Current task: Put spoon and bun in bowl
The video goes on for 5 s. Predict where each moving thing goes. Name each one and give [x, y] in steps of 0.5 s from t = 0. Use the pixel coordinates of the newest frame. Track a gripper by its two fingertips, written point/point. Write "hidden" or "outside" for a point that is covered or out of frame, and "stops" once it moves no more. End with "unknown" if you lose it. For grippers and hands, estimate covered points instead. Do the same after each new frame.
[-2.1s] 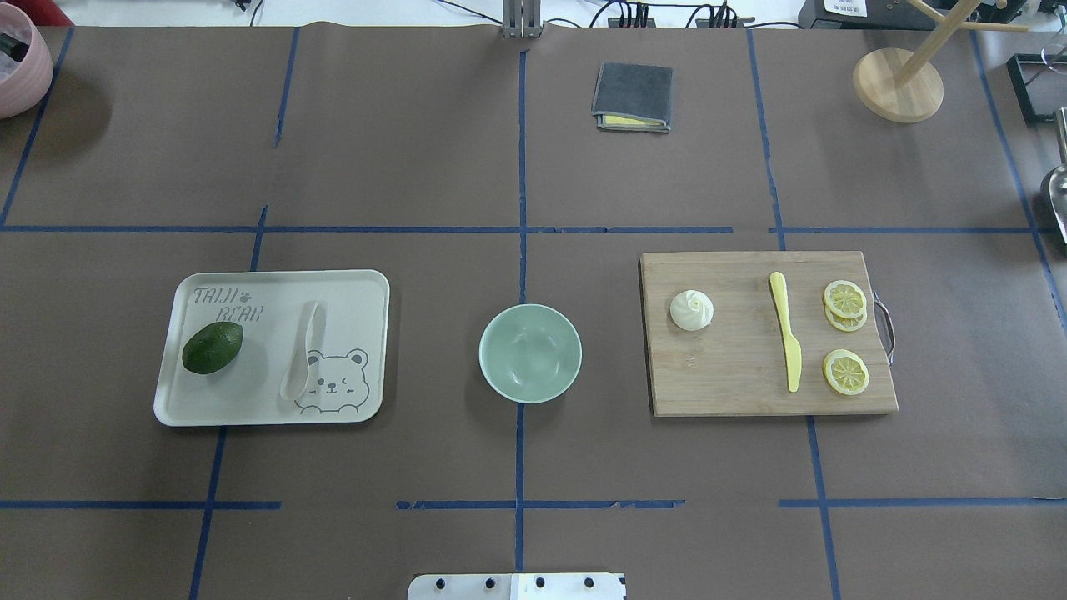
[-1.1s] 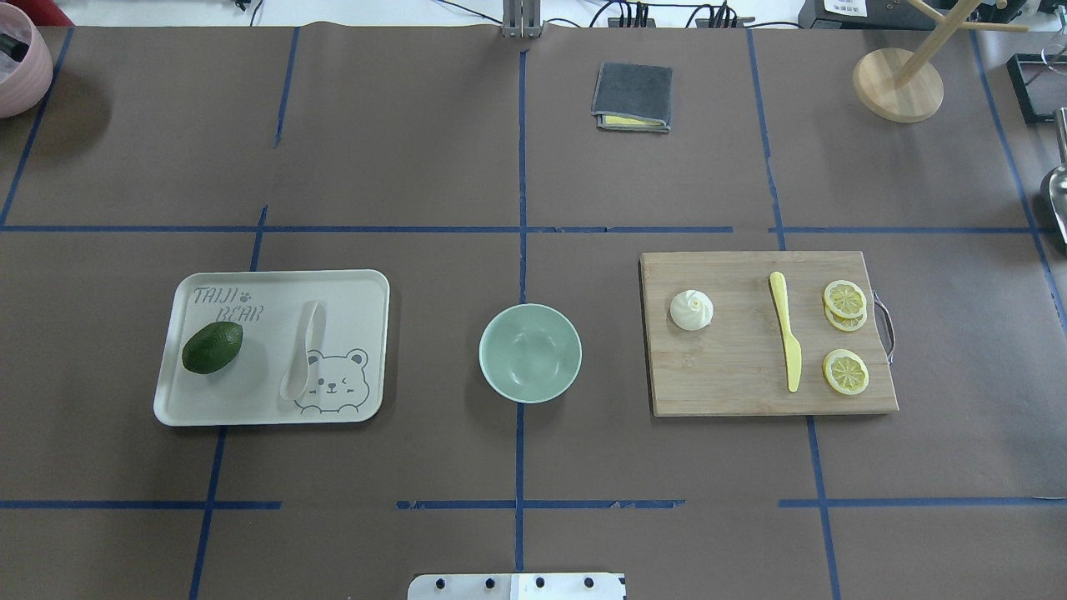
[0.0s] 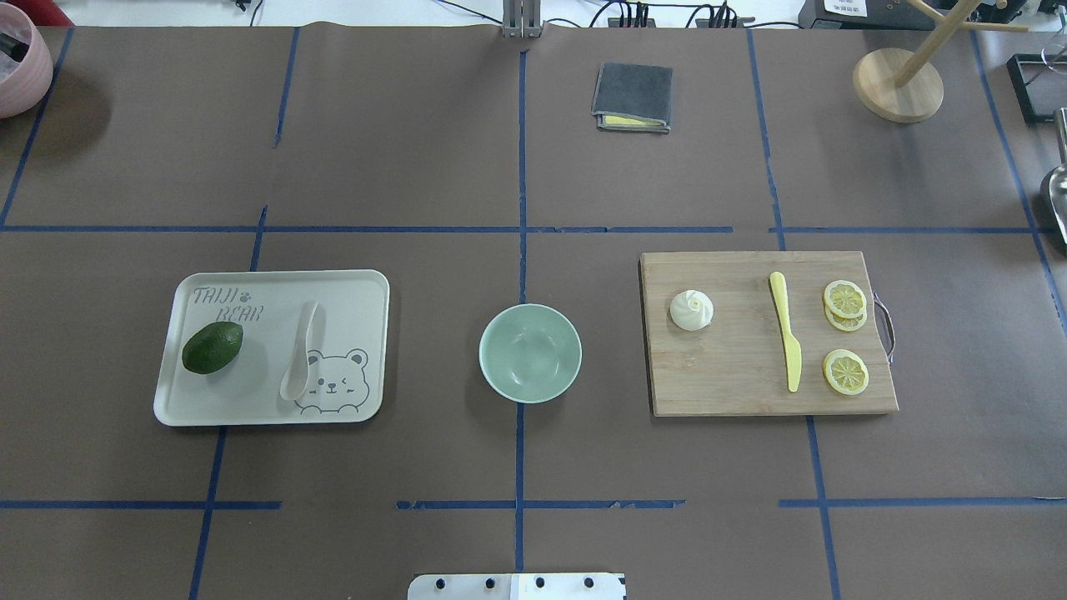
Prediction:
white soup spoon: [302, 353] [302, 353] [302, 353] [302, 353] [302, 353] [302, 353] [316, 348] [344, 339] [395, 339] [461, 345] [518, 350]
robot's left gripper: outside [83, 189]/[140, 210] [211, 249]/[268, 255] [283, 295]/[330, 297] [290, 312]/[332, 315] [296, 322]/[332, 325] [308, 323]/[320, 324] [324, 313]/[336, 313] [420, 302]/[432, 296] [499, 325]/[509, 317] [499, 330]/[509, 322]

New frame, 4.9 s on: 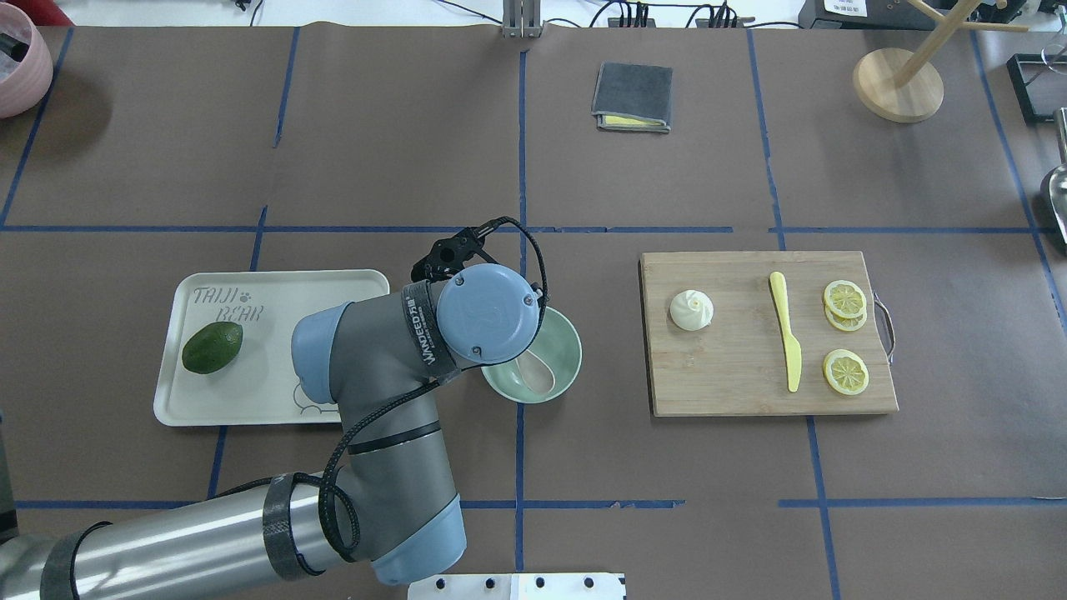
robot's left gripper: [499, 330]/[510, 322] [476, 338]/[517, 314] [398, 283]/[467, 273] [181, 138]/[252, 164] outside outside outside stops
robot's right gripper: outside outside outside [1065, 161]/outside [957, 160]/[1015, 144] [863, 168]/[923, 153] [726, 244]/[790, 228] [682, 302]/[743, 285] [683, 316]/[737, 300] [669, 319]/[714, 305] [683, 317]/[691, 314]

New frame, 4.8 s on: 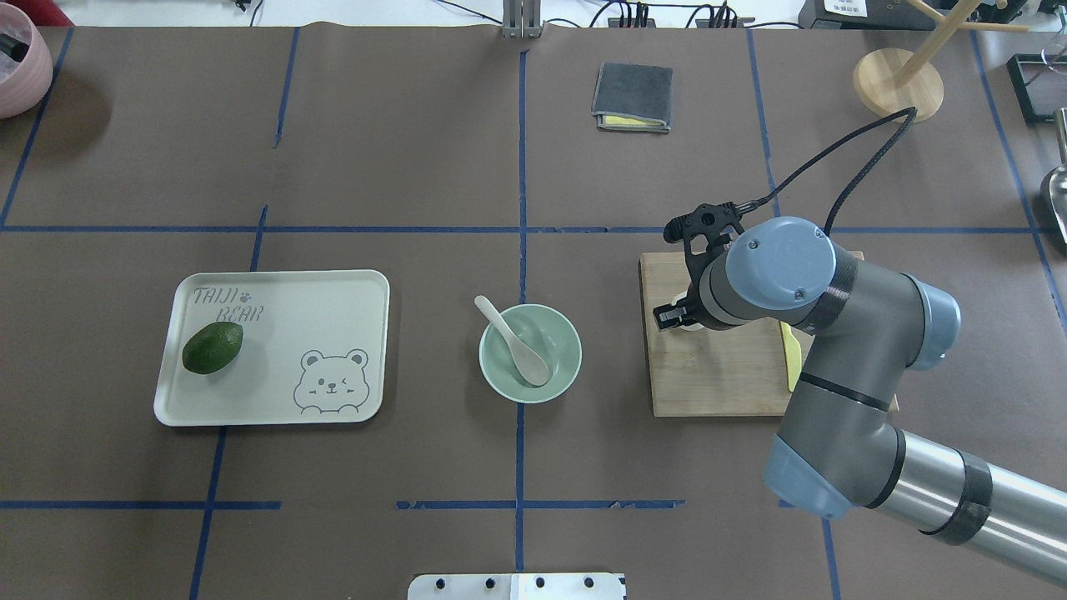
white bun: [690, 310] [677, 308] [636, 323] [593, 340] [557, 353] stops
robot's right gripper: [677, 319]/[702, 311] [661, 309]/[667, 308] [568, 319]/[573, 318] [529, 347]/[541, 346] [535, 301]/[592, 288] [703, 180]/[763, 153] [958, 144]/[1012, 112] outside outside outside outside

